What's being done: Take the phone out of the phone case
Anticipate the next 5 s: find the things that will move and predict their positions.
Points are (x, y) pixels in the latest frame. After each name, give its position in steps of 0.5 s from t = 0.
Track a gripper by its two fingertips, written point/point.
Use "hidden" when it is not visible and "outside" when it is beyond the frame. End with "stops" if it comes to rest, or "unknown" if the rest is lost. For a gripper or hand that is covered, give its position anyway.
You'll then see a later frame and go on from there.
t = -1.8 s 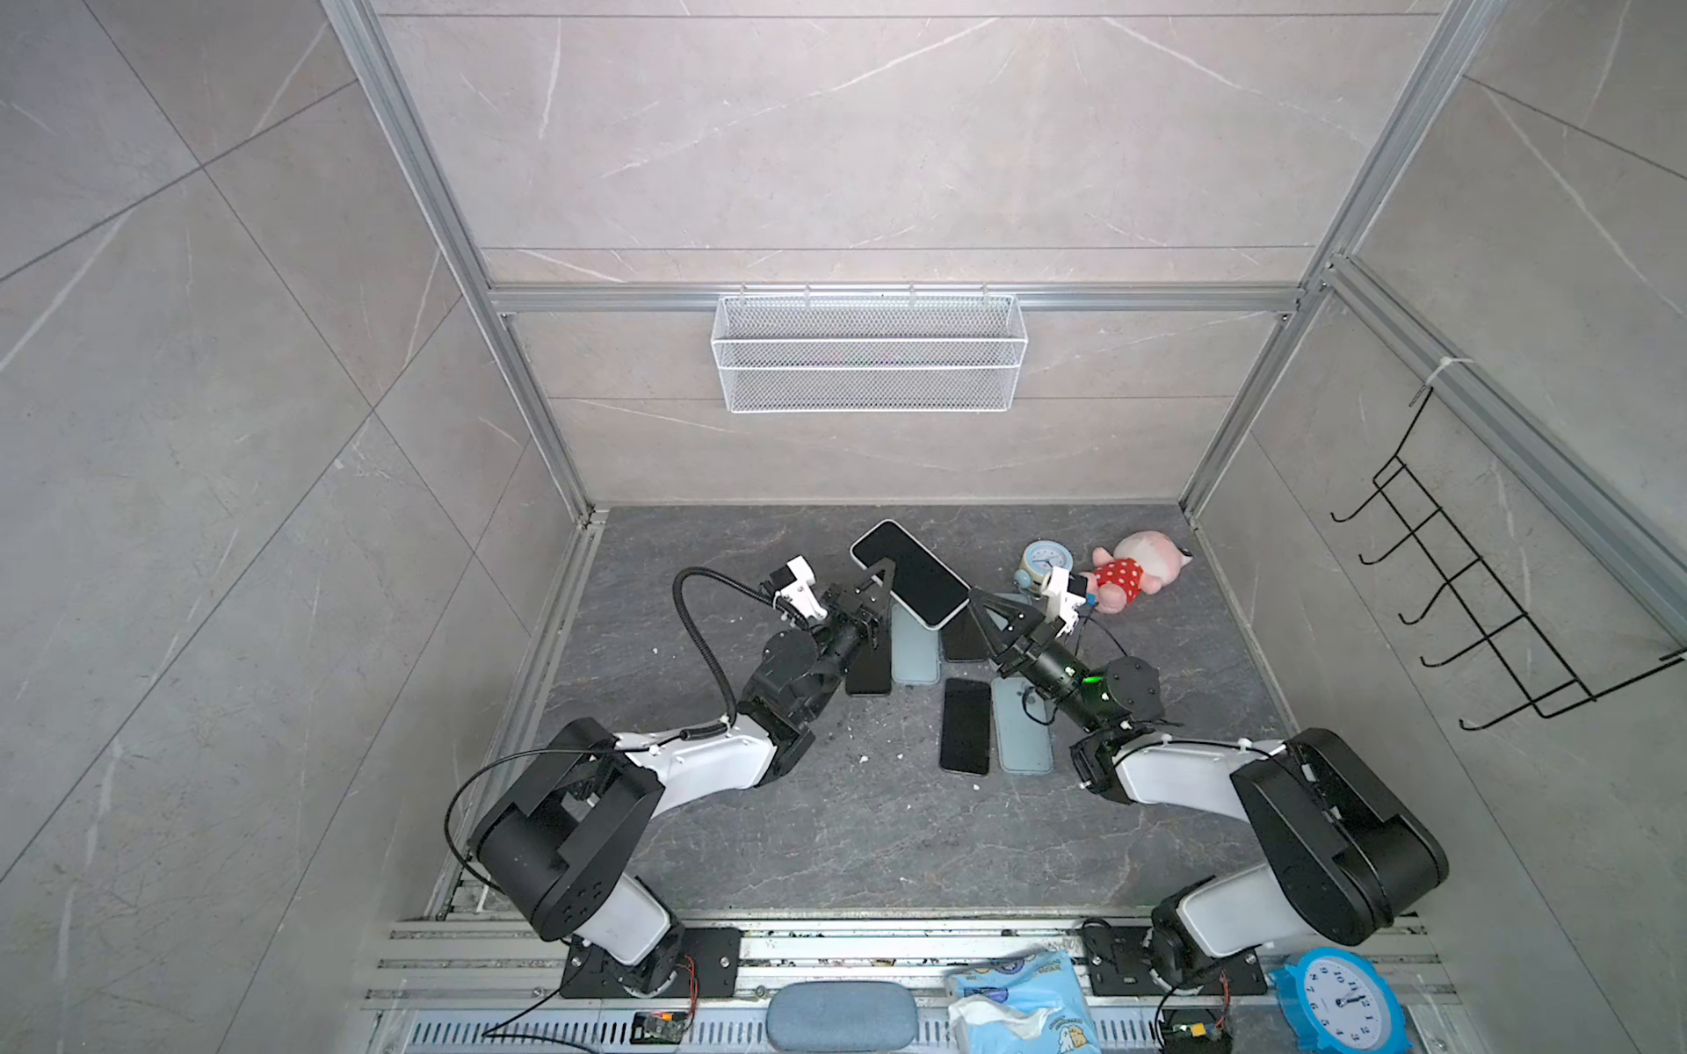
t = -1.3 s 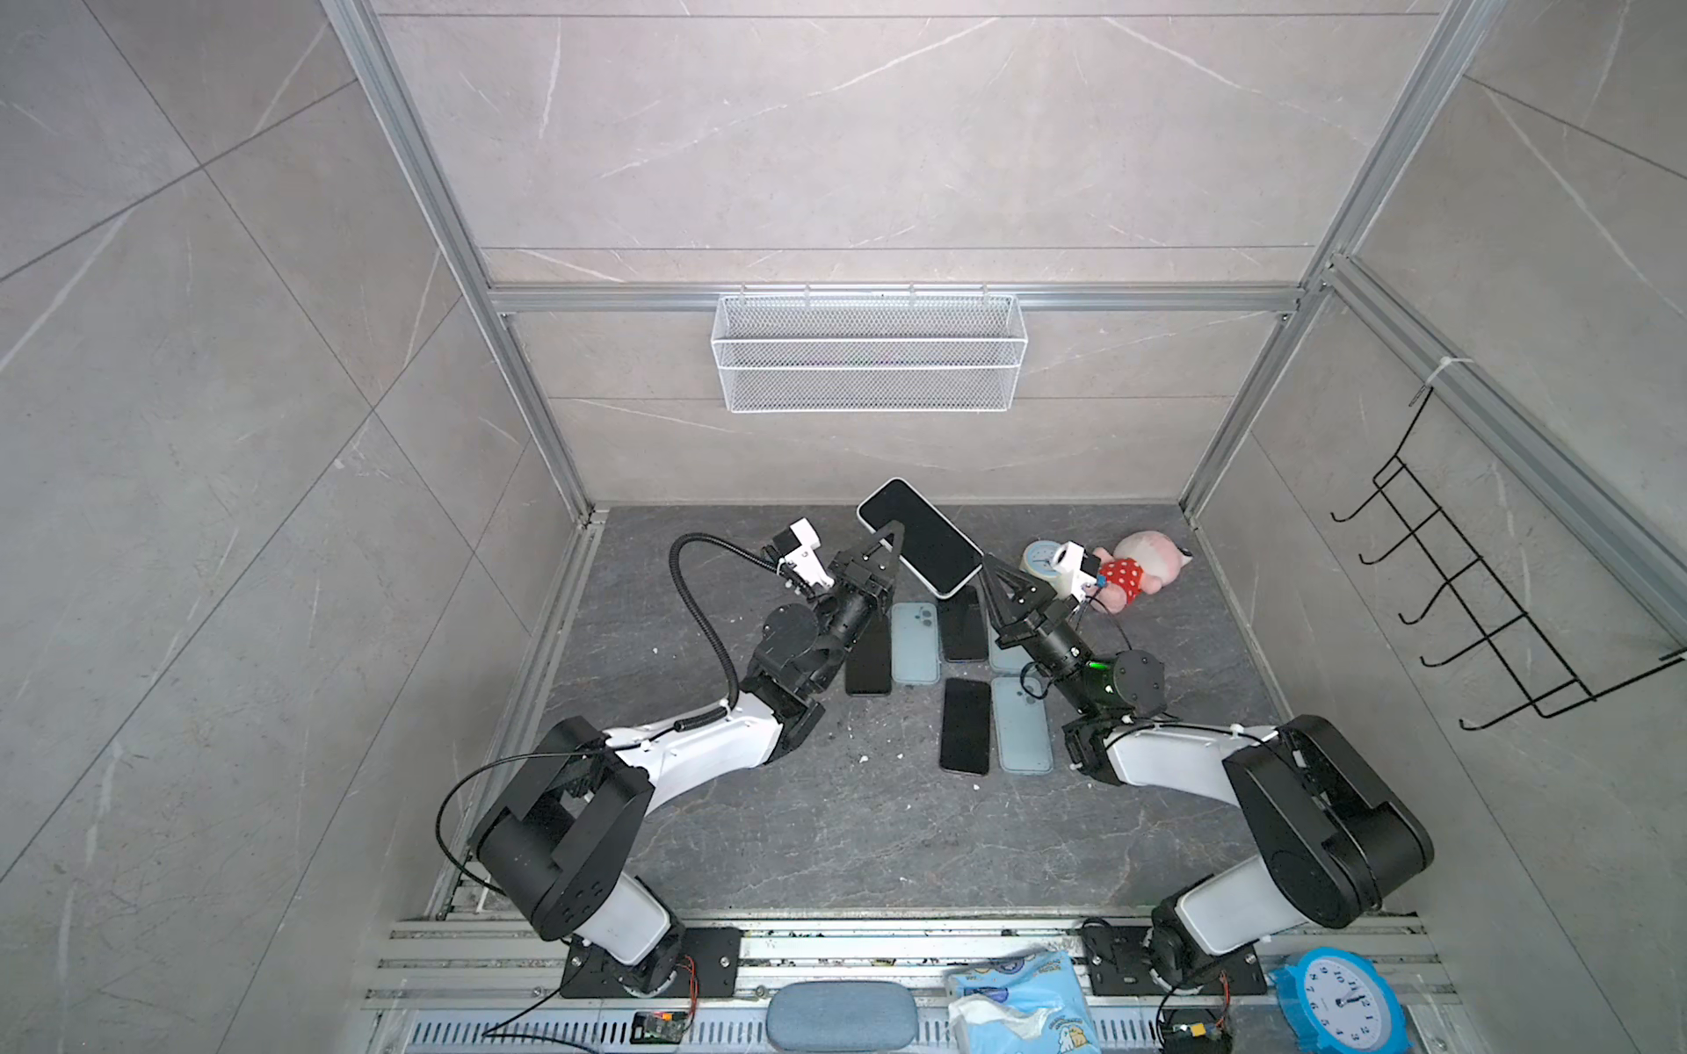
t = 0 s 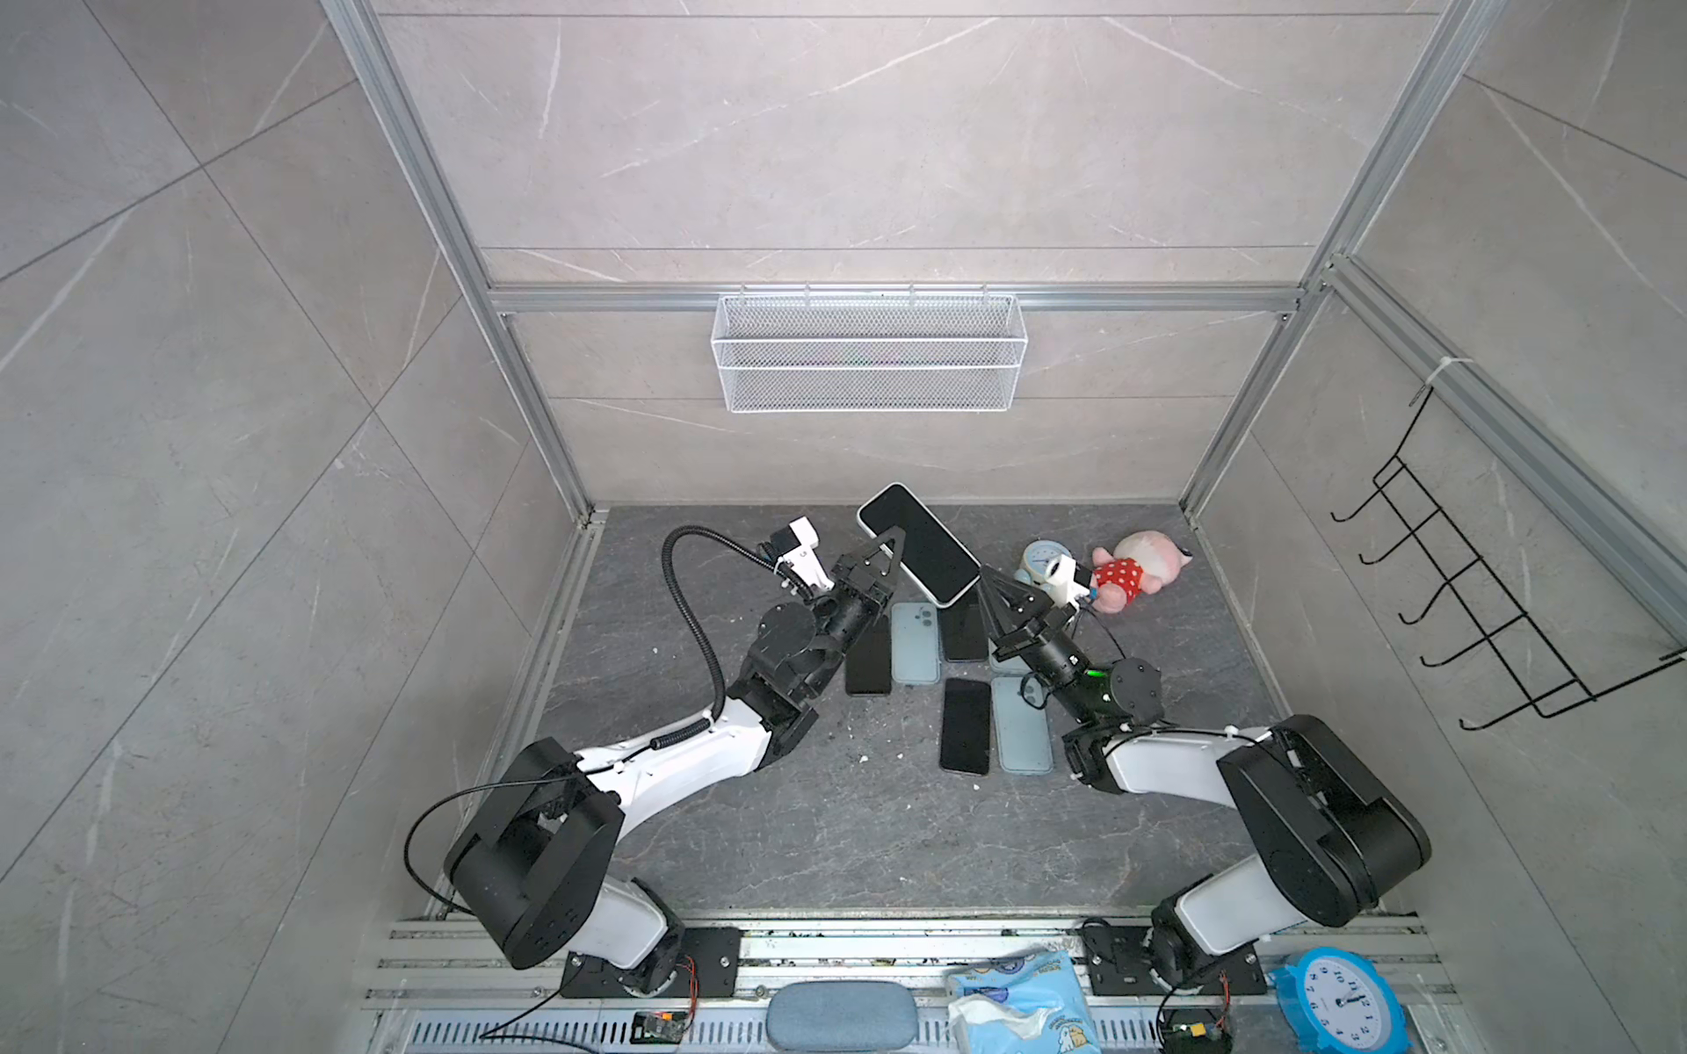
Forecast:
black phone: (920, 545) (922, 536) (929, 519) (941, 505) (941, 518) (942, 527) stops
light blue phone case: (920, 545) (922, 536) (929, 519) (941, 505) (941, 518) (942, 527) stops
left gripper: (899, 532)/(894, 551) (899, 524)/(895, 543) (904, 509)/(901, 528) (913, 494)/(910, 515) (915, 506)/(913, 525) (918, 515)/(916, 533) stops
right gripper: (986, 567)/(978, 582) (992, 552)/(986, 568) (1004, 535)/(996, 555) (1010, 534)/(996, 560) (989, 571)/(977, 589) (973, 594)/(962, 607) stops

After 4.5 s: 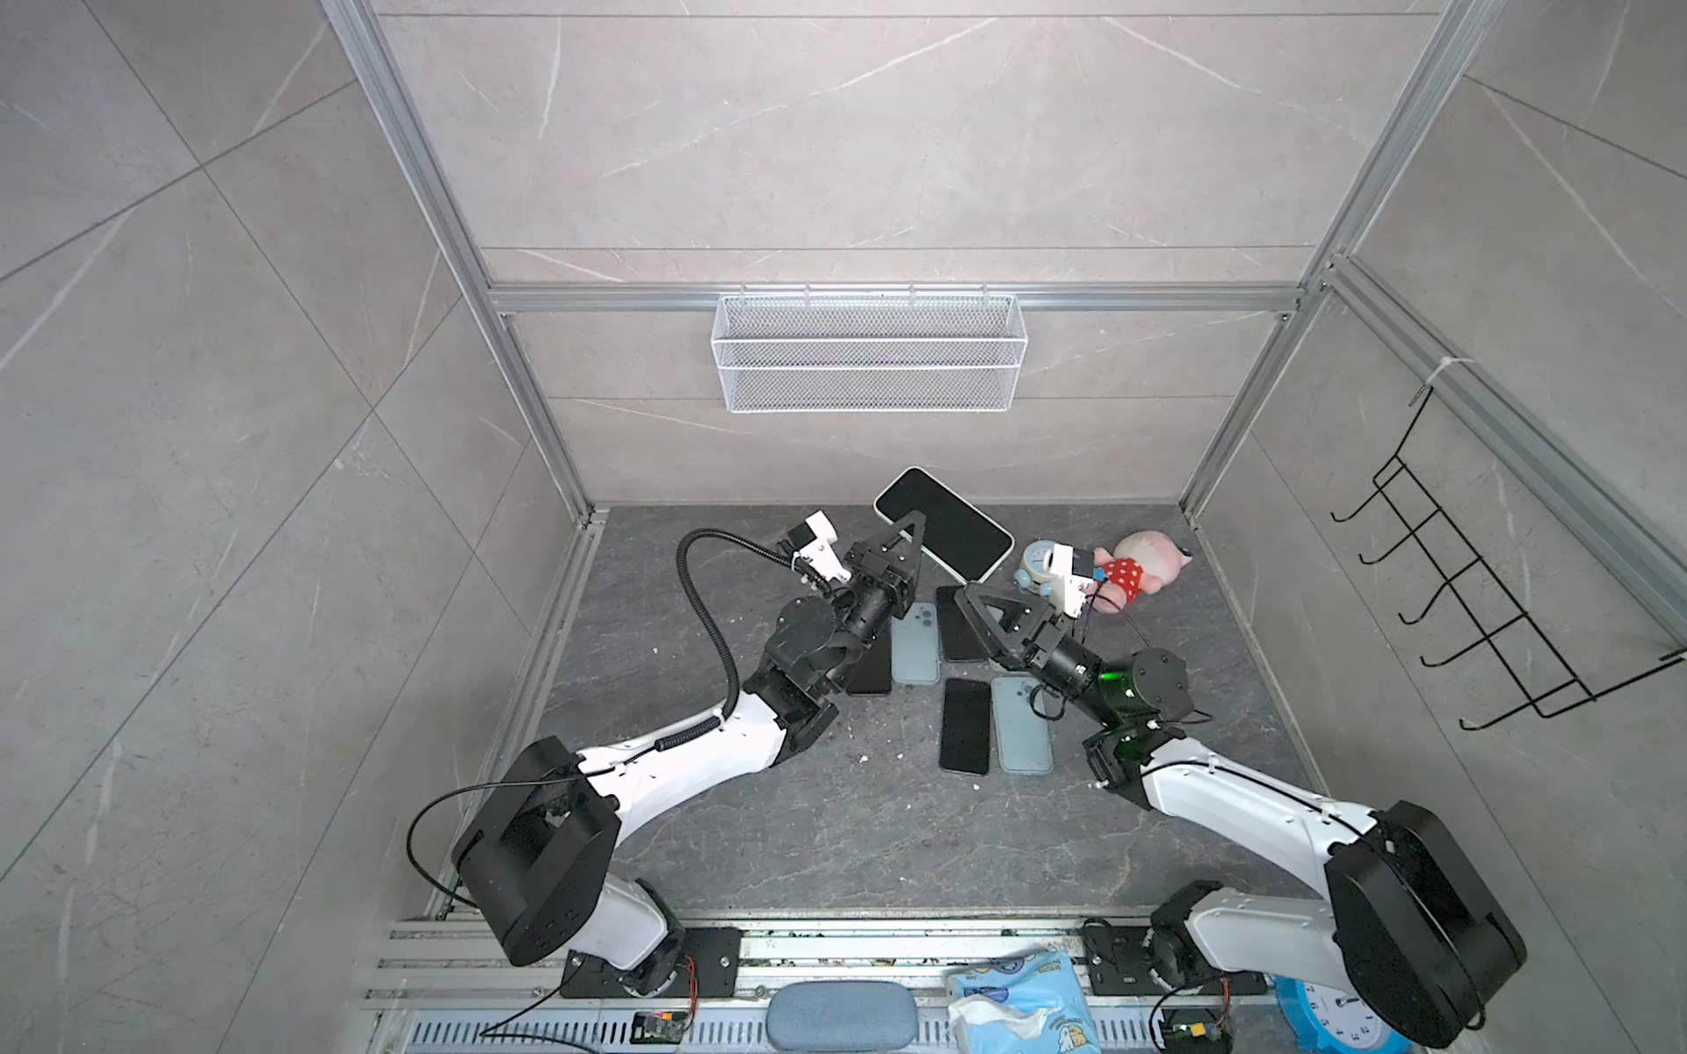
black phone: (944, 527) (944, 535) (978, 532) (933, 551) (936, 553) (941, 553) (939, 553) (934, 549) (952, 497) (969, 448) (985, 463)
light blue phone case: (944, 527) (944, 535) (978, 532) (933, 551) (936, 553) (941, 553) (939, 553) (934, 549) (952, 497) (969, 448) (985, 463)
left gripper: (920, 514)/(917, 532) (923, 524)/(917, 543) (949, 516)/(946, 538) (909, 538)/(907, 556) (912, 540)/(909, 559) (917, 540)/(912, 559) (917, 540)/(912, 559) (913, 536)/(908, 554) (927, 486)/(924, 505) (939, 436)/(937, 456) (956, 448)/(952, 469)
right gripper: (967, 585)/(957, 598) (970, 593)/(959, 603) (981, 596)/(970, 603) (1017, 596)/(1007, 606) (1012, 559)/(1002, 585) (1017, 553)/(1004, 577) (1011, 556)/(1002, 577) (1003, 556)/(1000, 575) (1023, 503)/(1018, 522) (1044, 458)/(1035, 477) (1063, 482)/(1043, 507)

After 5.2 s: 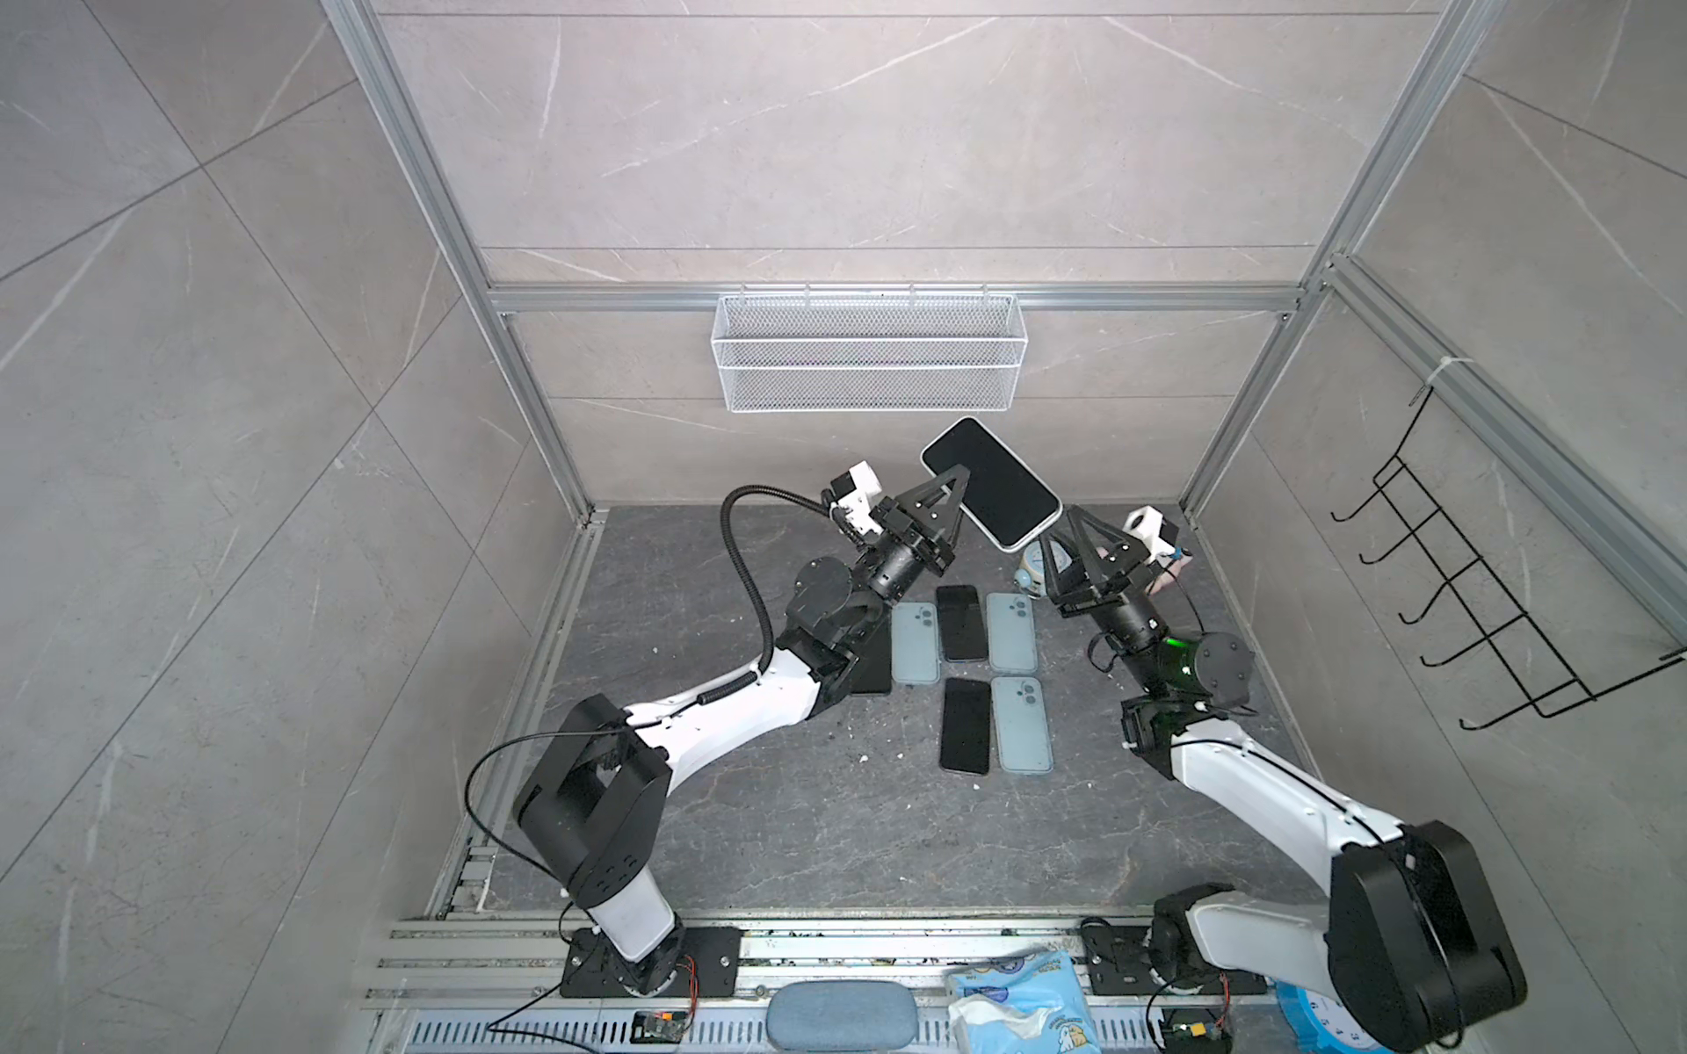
black phone: (991, 485) (991, 490) (986, 490) (982, 490) (977, 491) (974, 494) (968, 498) (969, 498) (970, 511) (970, 543) (977, 586)
light blue phone case: (991, 485) (991, 490) (986, 490) (982, 490) (977, 491) (974, 496) (967, 501) (967, 504) (968, 518) (969, 547) (977, 589)
left gripper: (965, 469)/(959, 490) (962, 477)/(959, 495) (959, 477)/(957, 495) (956, 475)/(954, 495) (953, 477)/(951, 496) (948, 480)/(945, 499) (944, 483)/(941, 503) (945, 484)/(941, 503) (946, 497)/(941, 516) (946, 528)/(941, 548) (954, 560)/(946, 583)
right gripper: (1070, 509)/(1044, 538) (1052, 527)/(1031, 551) (1046, 530)/(1028, 551) (1037, 532)/(1025, 550) (1032, 533)/(1022, 548) (1024, 535)/(1016, 548) (1018, 537)/(1010, 550) (1006, 549)/(996, 559) (1002, 565)/(991, 576) (1009, 589)/(997, 605) (1018, 619)/(1005, 637)

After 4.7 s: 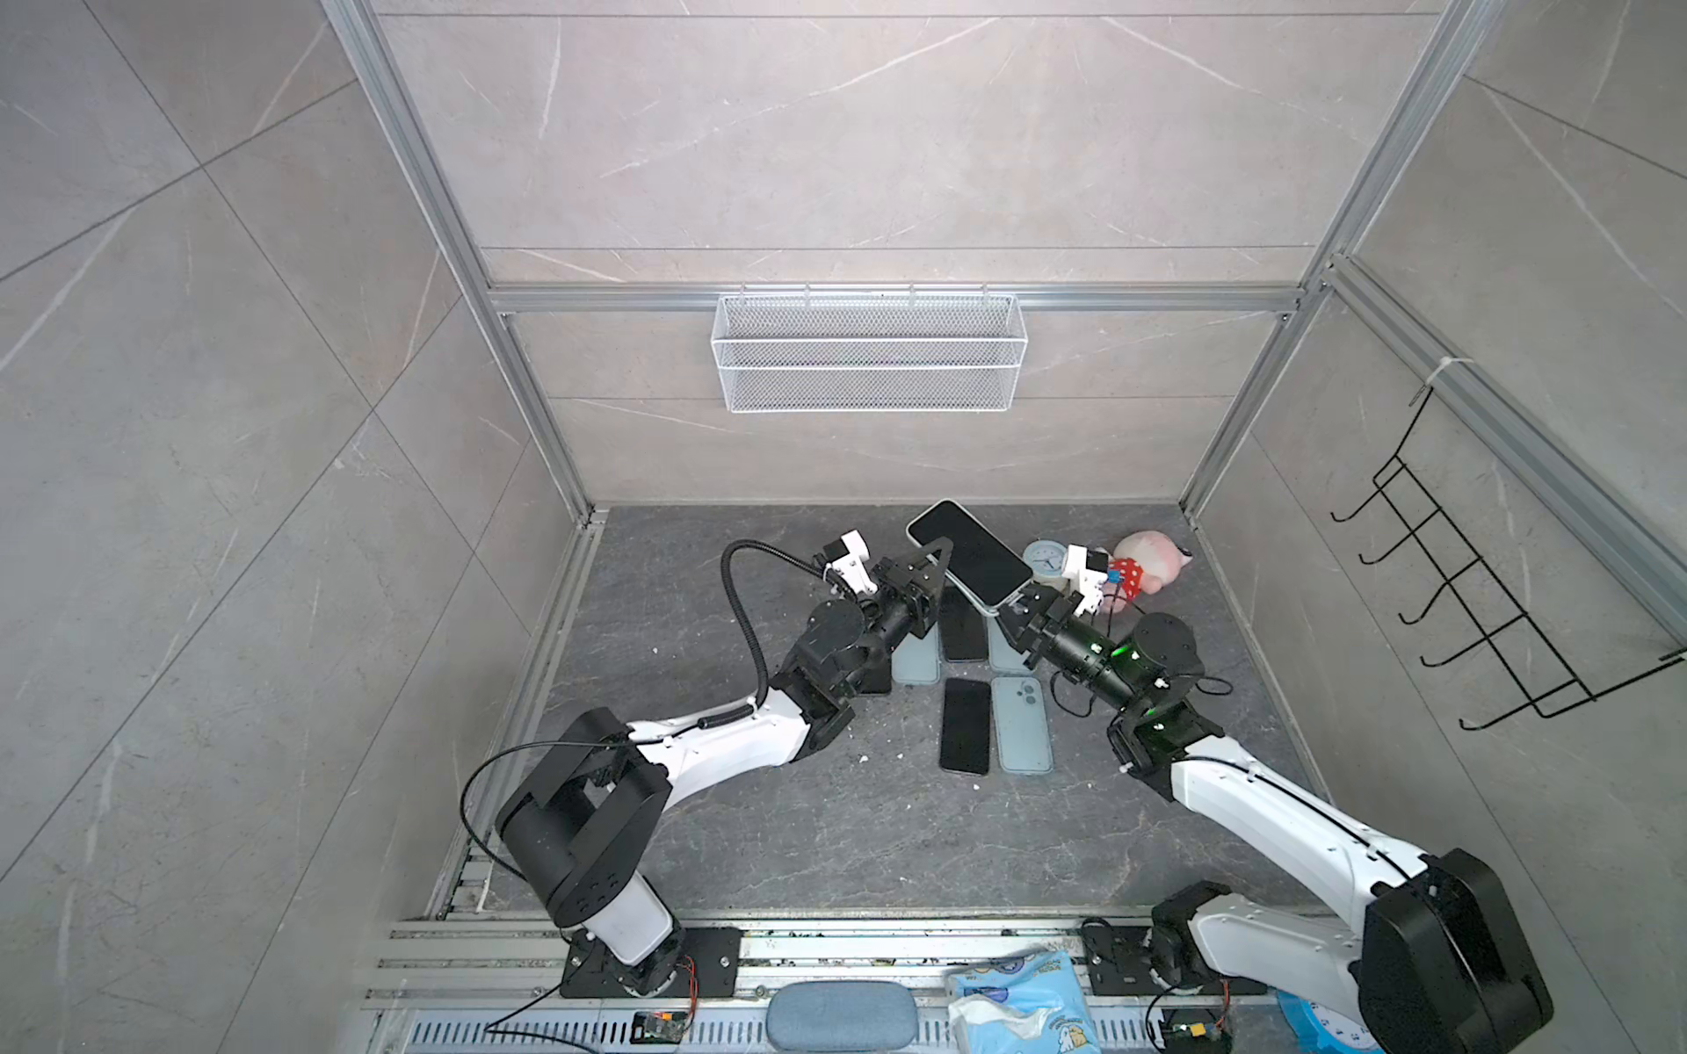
black phone: (970, 556) (982, 605) (989, 638) (991, 645) (984, 653) (964, 671) (884, 753) (848, 787) stops
light blue phone case: (970, 559) (982, 610) (989, 642) (991, 648) (988, 658) (980, 680) (978, 706) (957, 756) (933, 765) (921, 768) (917, 773)
left gripper: (946, 540)/(941, 561) (959, 573)/(949, 597) (975, 619)/(962, 639) (988, 659)/(975, 670) (988, 661)/(974, 674) (969, 674)/(956, 687) (885, 747)/(882, 762) (839, 781)/(837, 797) (829, 798)/(826, 812) (835, 782)/(829, 797) (830, 793)/(827, 812)
right gripper: (1012, 598)/(999, 617) (1022, 633)/(1009, 651) (1028, 655)/(1015, 673) (1028, 656)/(1015, 675) (1019, 660)/(1008, 676) (998, 680)/(992, 696) (998, 717)/(995, 733) (974, 767)/(969, 783) (944, 777)/(939, 795) (924, 772)/(926, 790) (909, 777)/(914, 799)

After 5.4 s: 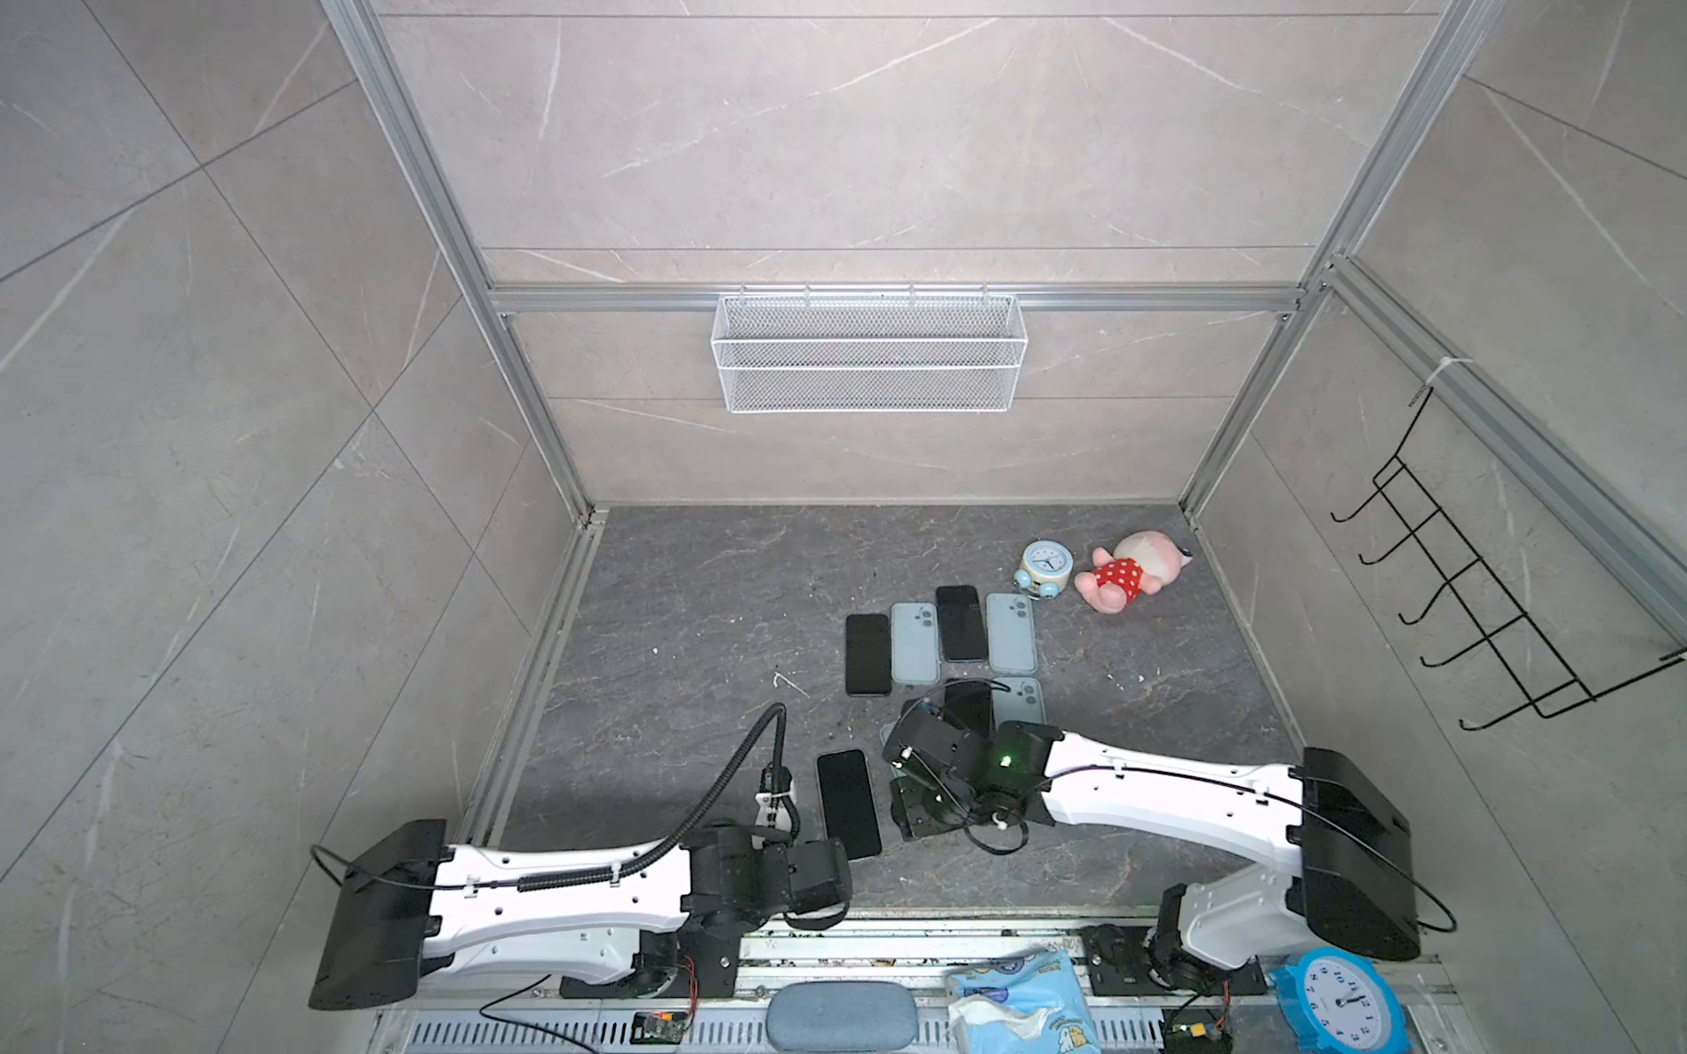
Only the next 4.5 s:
black phone: (849, 804) (849, 804) (851, 792) (853, 774) (851, 769) (849, 769) (876, 765) stops
light blue phone case: (917, 777) (915, 772) (911, 758) (908, 743) (909, 735) (914, 728) (922, 727) (927, 744) stops
left gripper: (820, 819)/(822, 841) (830, 843)/(854, 854) (837, 821)/(866, 831) (841, 799)/(870, 806) (838, 785)/(864, 791) (836, 763)/(855, 773) (870, 739)/(886, 752) (880, 728)/(893, 744) (826, 725)/(835, 753) (621, 761)/(700, 756)
right gripper: (899, 785)/(904, 812) (891, 783)/(904, 806) (885, 770)/(899, 794) (887, 750)/(898, 774) (889, 738)/(898, 761) (896, 733)/(904, 754) (913, 737)/(921, 761) (924, 762)/(925, 786) (945, 742)/(947, 771) (1089, 699)/(1109, 715)

